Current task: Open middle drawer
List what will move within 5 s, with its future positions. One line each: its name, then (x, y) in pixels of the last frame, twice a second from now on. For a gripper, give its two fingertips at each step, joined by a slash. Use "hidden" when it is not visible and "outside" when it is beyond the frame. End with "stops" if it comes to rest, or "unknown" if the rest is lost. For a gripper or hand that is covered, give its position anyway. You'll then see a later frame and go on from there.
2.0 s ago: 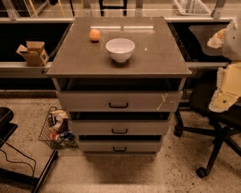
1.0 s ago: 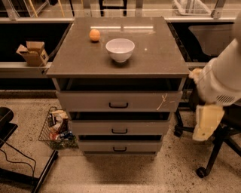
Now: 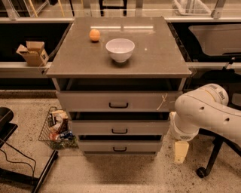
robot gripper: (179, 162)/(171, 115) (175, 162)/(166, 117) (164, 160)/(157, 119) (155, 157)/(151, 120) (150, 152)/(147, 118) (146, 149)/(143, 116) (142, 147)/(139, 116) (144, 144)/(142, 122) (145, 136)/(144, 127) (146, 136)/(145, 129) (146, 136)/(145, 131)

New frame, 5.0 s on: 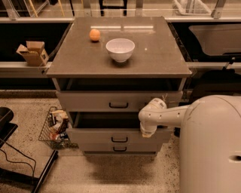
gray drawer with black handle: (119, 128) (119, 129) (119, 130) (120, 131) (119, 132) (119, 132) (119, 132) (119, 132) (119, 132) (119, 134) (119, 137)
robot gripper: (146, 136)/(145, 131) (148, 138)/(146, 133) (148, 139)/(147, 134) (150, 141)/(149, 136) (150, 142)/(149, 137) (150, 145)/(149, 134) (150, 153)/(149, 125) (151, 157)/(149, 124) (151, 163)/(150, 132) (152, 157)/(150, 142) (152, 158)/(151, 149)

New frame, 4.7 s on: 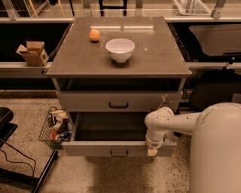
gray drawer with black handle: (119, 135) (119, 138) (119, 140) (119, 141) (119, 141) (119, 141) (119, 142) (119, 142) (119, 143) (119, 149) (119, 152)
robot gripper: (152, 155)/(151, 146) (153, 160)/(152, 151) (154, 162)/(153, 154) (155, 162)/(154, 155) (155, 162)/(154, 155) (156, 167)/(154, 149) (156, 172)/(154, 144) (156, 180)/(154, 142) (156, 190)/(154, 155) (156, 184)/(155, 171) (156, 186)/(155, 174)

